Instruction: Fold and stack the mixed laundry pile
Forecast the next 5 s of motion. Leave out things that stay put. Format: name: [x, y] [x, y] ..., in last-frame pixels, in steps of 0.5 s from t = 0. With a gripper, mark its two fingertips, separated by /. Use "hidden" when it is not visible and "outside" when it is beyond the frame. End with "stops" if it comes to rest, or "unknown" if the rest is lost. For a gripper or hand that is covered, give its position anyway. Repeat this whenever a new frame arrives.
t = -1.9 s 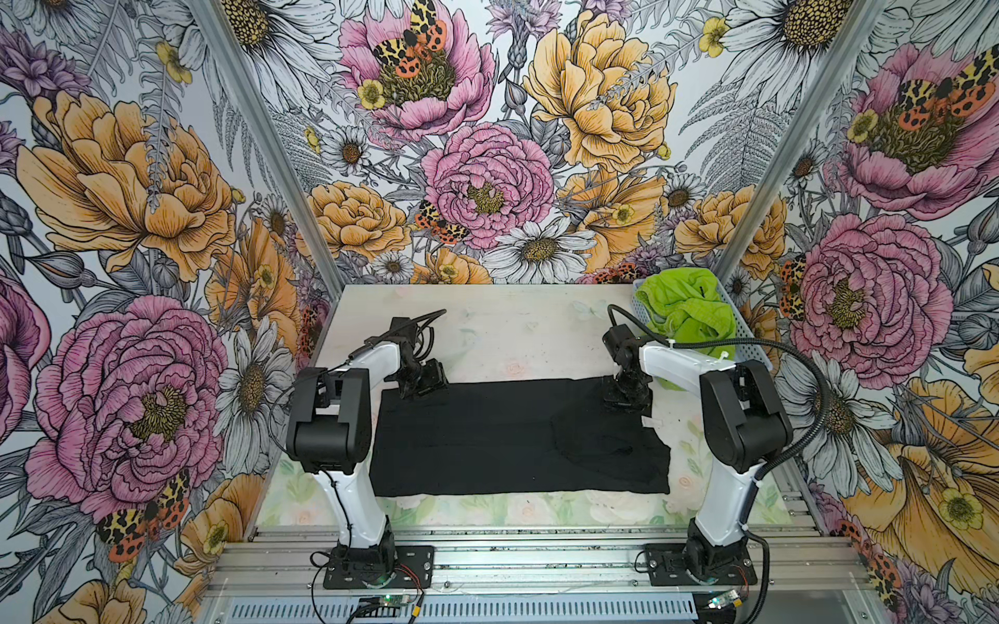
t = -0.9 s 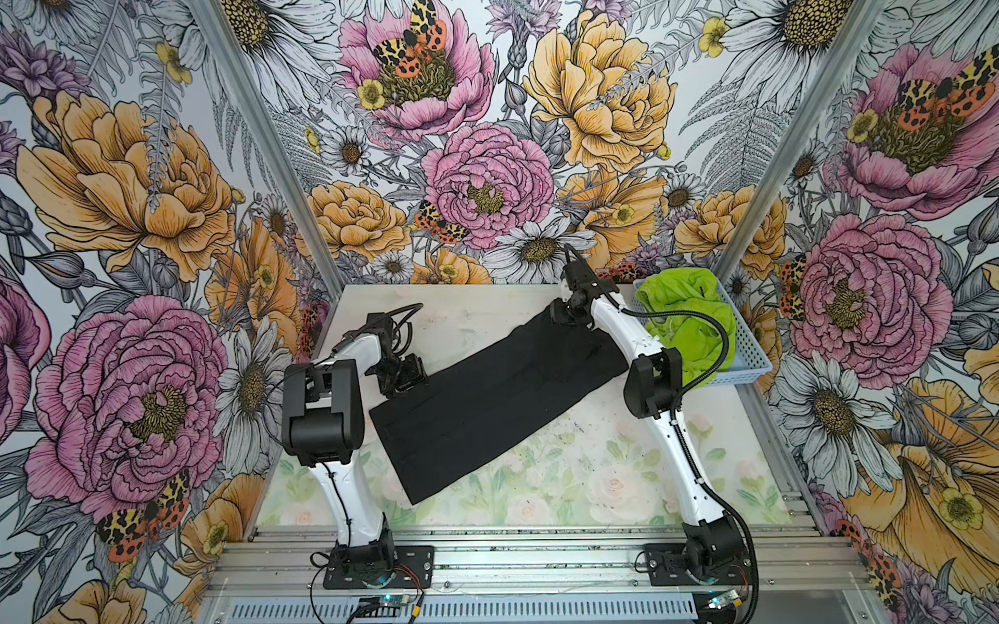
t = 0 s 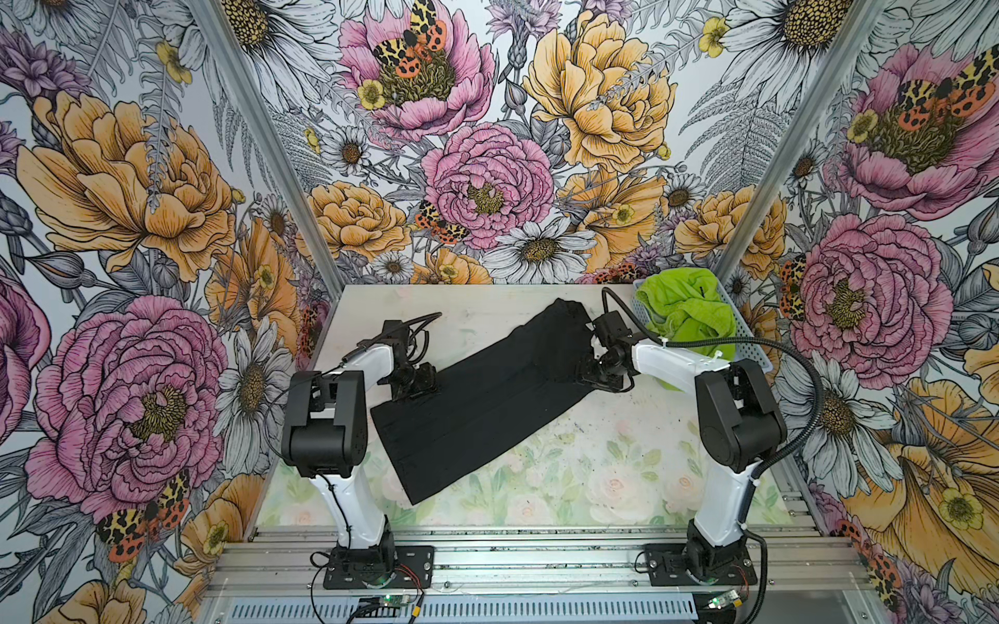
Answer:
black shirt: [498, 398] [499, 398] [514, 399] [524, 407] [524, 407] [524, 407] [524, 407] [525, 407] [526, 406] [526, 401] [526, 380]
left gripper: [407, 399]/[434, 388] [425, 410]/[450, 399] [462, 432]/[482, 417] [476, 461]/[494, 443] [462, 473]/[479, 457] [455, 506]/[474, 490] [462, 512]/[472, 505] [465, 504]/[471, 500] [466, 495]/[470, 492] [467, 475]/[470, 472] [470, 411]/[473, 408]
right gripper: [581, 376]/[607, 390] [574, 365]/[599, 378] [567, 329]/[589, 340] [557, 336]/[575, 349] [573, 364]/[580, 382] [581, 455]/[586, 478] [580, 497]/[583, 508] [582, 498]/[585, 504] [586, 492]/[588, 497] [588, 474]/[589, 479] [583, 411]/[586, 415]

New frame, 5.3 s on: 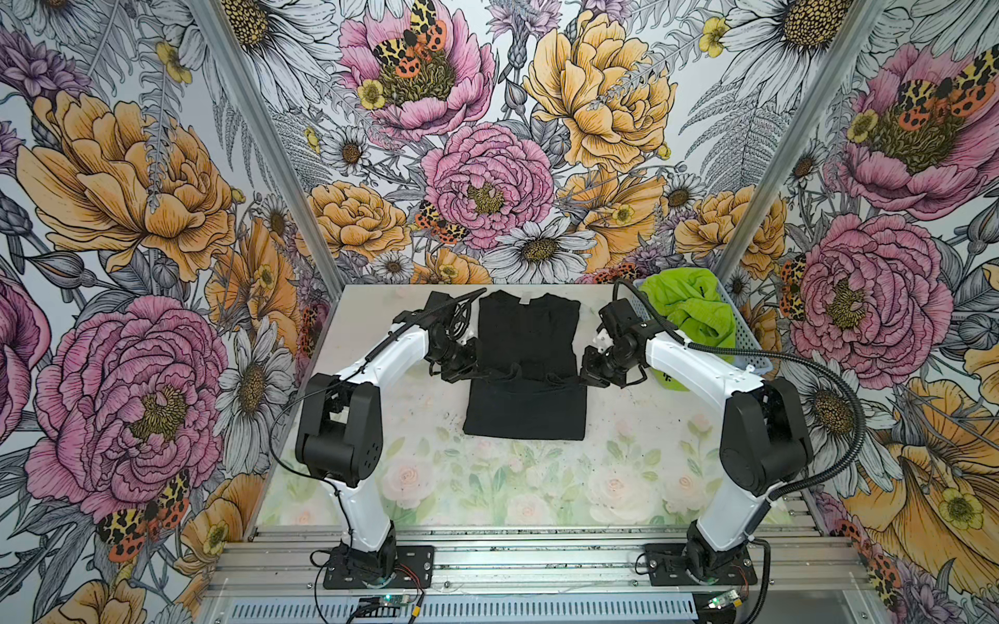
left gripper: [471, 373]/[475, 370] [470, 370]/[473, 365] [462, 371]/[473, 359] [473, 385]/[493, 373] [478, 380]/[500, 373] [473, 353]/[495, 345] [462, 367]/[481, 353] [459, 417]/[473, 402] [465, 422]/[470, 417] [468, 419]/[471, 416] [463, 427]/[466, 424]
right gripper: [581, 373]/[584, 378] [576, 360]/[581, 367] [574, 351]/[585, 365] [564, 367]/[583, 382] [556, 368]/[577, 380] [559, 344]/[580, 356] [573, 359]/[587, 378] [578, 400]/[586, 419] [578, 416]/[582, 424] [581, 417]/[583, 422] [593, 430]/[596, 435]

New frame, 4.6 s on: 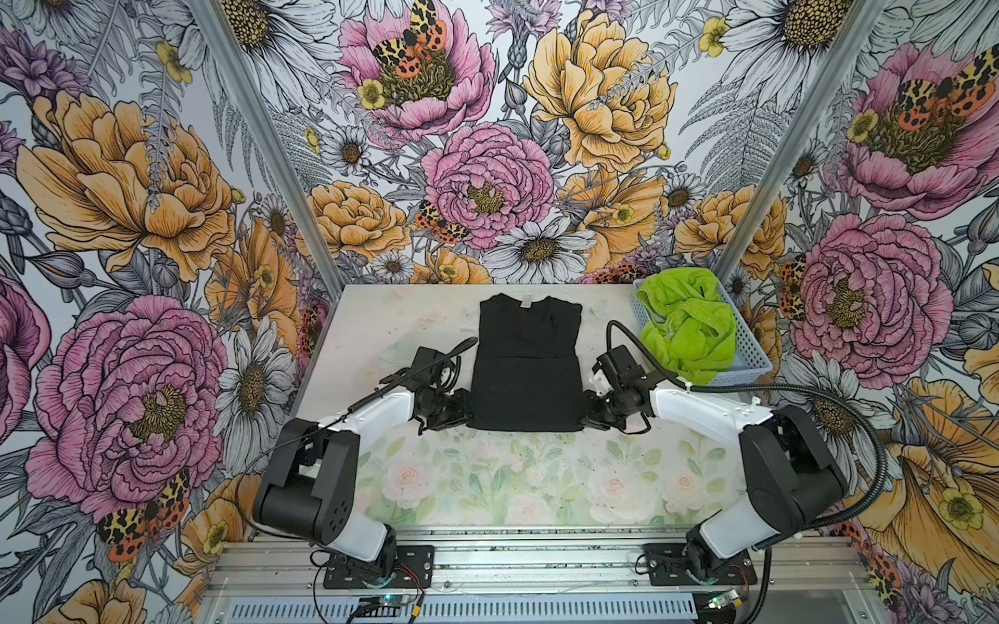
black shirt: [528, 365] [529, 387] [528, 402] [528, 391] [528, 384] [528, 379] stops
left gripper: [468, 418]/[471, 415] [462, 429]/[465, 426] [464, 441]/[467, 438] [470, 379]/[473, 376] [472, 354]/[475, 351] [468, 354]/[471, 350] [457, 358]/[469, 349] [444, 365]/[471, 349] [454, 365]/[485, 347] [470, 362]/[501, 345] [464, 361]/[496, 344]
right gripper: [582, 417]/[584, 421] [596, 434]/[599, 438] [595, 437]/[598, 441] [585, 372]/[588, 377] [577, 343]/[580, 347] [573, 335]/[578, 340] [569, 330]/[581, 337] [562, 327]/[586, 338] [555, 328]/[580, 341] [548, 331]/[571, 345] [556, 335]/[577, 348]

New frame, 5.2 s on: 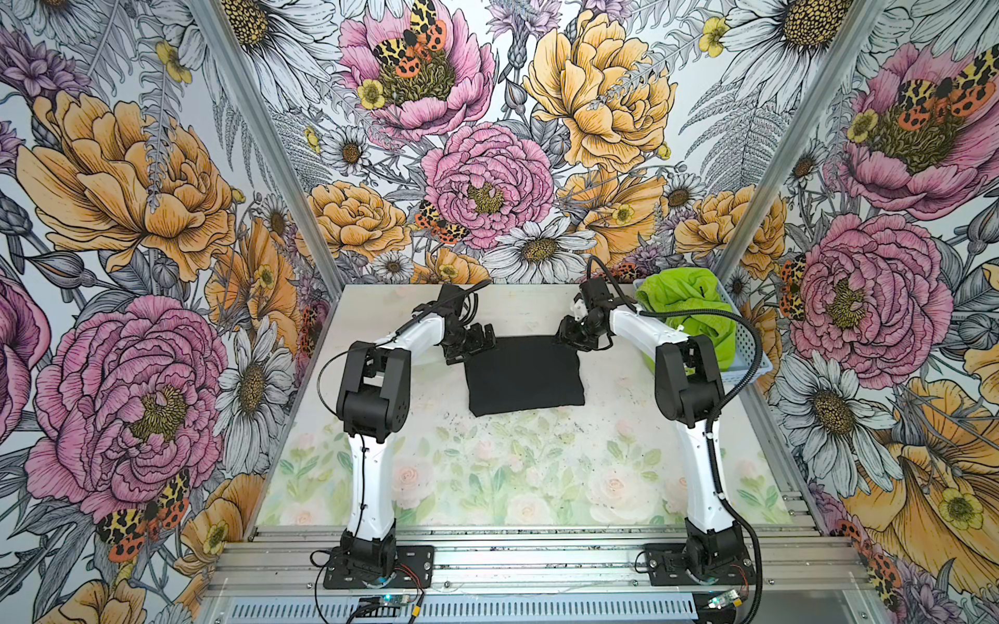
black shirt: [524, 374] [524, 374] [503, 375] [442, 379] [384, 388] [358, 397] stops
lime green shorts: [687, 326] [687, 326] [687, 326] [687, 326] [687, 326] [687, 326] [687, 326] [687, 326] [686, 301] [647, 308] [580, 356]
left gripper: [462, 360]/[493, 343] [546, 367]/[549, 348] [522, 378]/[527, 363] [454, 381]/[461, 369] [396, 391]/[404, 378] [395, 390]/[402, 376] [460, 364]/[463, 341] [482, 368]/[485, 345] [476, 365]/[478, 341] [457, 356]/[456, 331] [435, 346]/[432, 323]
right gripper: [559, 337]/[579, 349] [579, 329]/[585, 342] [591, 348]/[595, 360] [593, 344]/[598, 357] [594, 340]/[599, 353] [613, 326]/[622, 340] [668, 318]/[687, 334] [667, 328]/[684, 339] [685, 269]/[689, 274] [648, 252]/[651, 257] [575, 287]/[578, 292]

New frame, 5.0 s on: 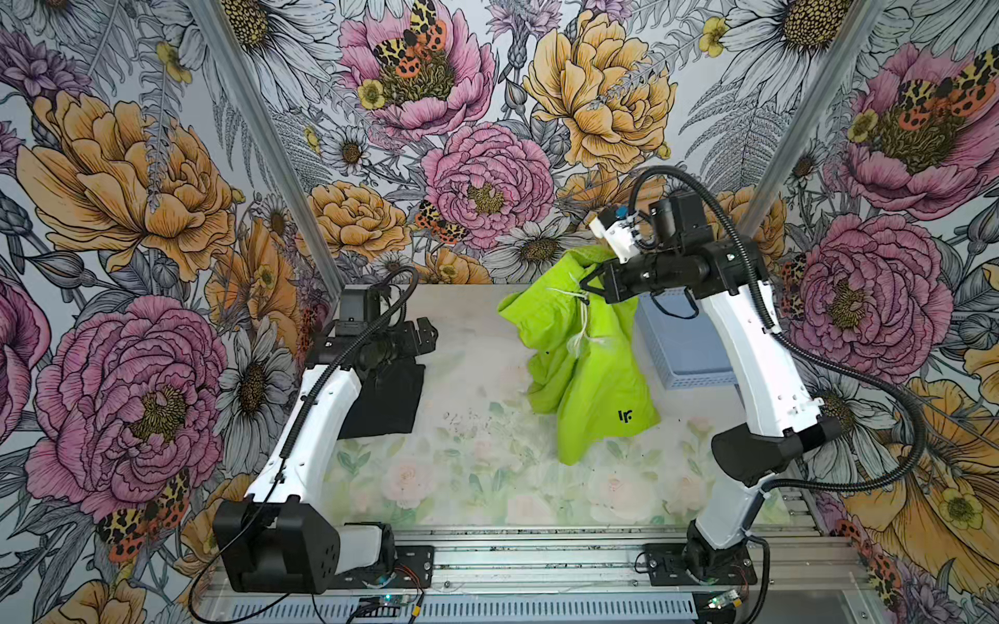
lime green shorts: [584, 353] [540, 403] [537, 406] [537, 406] [536, 406] [534, 399] [541, 386] [542, 385] [530, 382] [520, 370] [515, 358]
left gripper: [435, 346]/[432, 323] [434, 348]/[431, 324] [458, 382]/[456, 359] [464, 421]/[456, 398] [466, 422]/[458, 402] [465, 414]/[461, 402] [455, 395]/[454, 390] [449, 385]/[447, 381] [463, 366]/[461, 361] [487, 330]/[486, 325] [508, 298]/[506, 292]
right gripper: [581, 282]/[584, 287] [504, 349]/[510, 354] [538, 364]/[553, 374] [571, 446]/[588, 457] [560, 476]/[570, 483] [577, 449]/[582, 454] [622, 375]/[625, 380] [632, 346]/[642, 354] [605, 363]/[621, 375] [575, 387]/[590, 403] [558, 404]/[571, 421]

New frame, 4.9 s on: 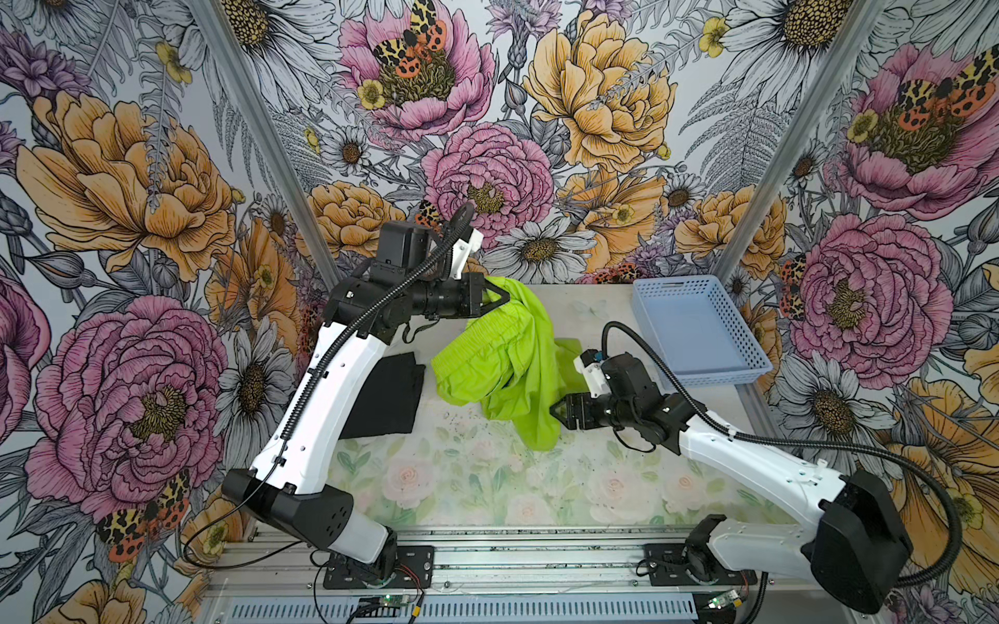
lime green shorts: [512, 360] [537, 346] [545, 373] [539, 396] [533, 398] [532, 399] [533, 399] [535, 396] [539, 395] [544, 395] [549, 396]
left gripper: [509, 300]/[507, 293] [499, 288]/[497, 283] [474, 326]/[473, 322] [454, 358]/[452, 354] [447, 366]/[446, 361] [444, 369]/[442, 363] [444, 371]/[441, 363] [452, 378]/[444, 362] [463, 382]/[451, 364] [474, 385]/[461, 366] [480, 387]/[470, 374]
right gripper: [549, 409]/[564, 427] [610, 371]/[617, 381] [629, 359]/[633, 366] [625, 397]/[635, 407] [616, 437]/[631, 446] [613, 434]/[625, 442] [626, 424]/[630, 429] [641, 390]/[646, 394] [651, 370]/[655, 375] [657, 361]/[660, 366] [660, 356]/[663, 360]

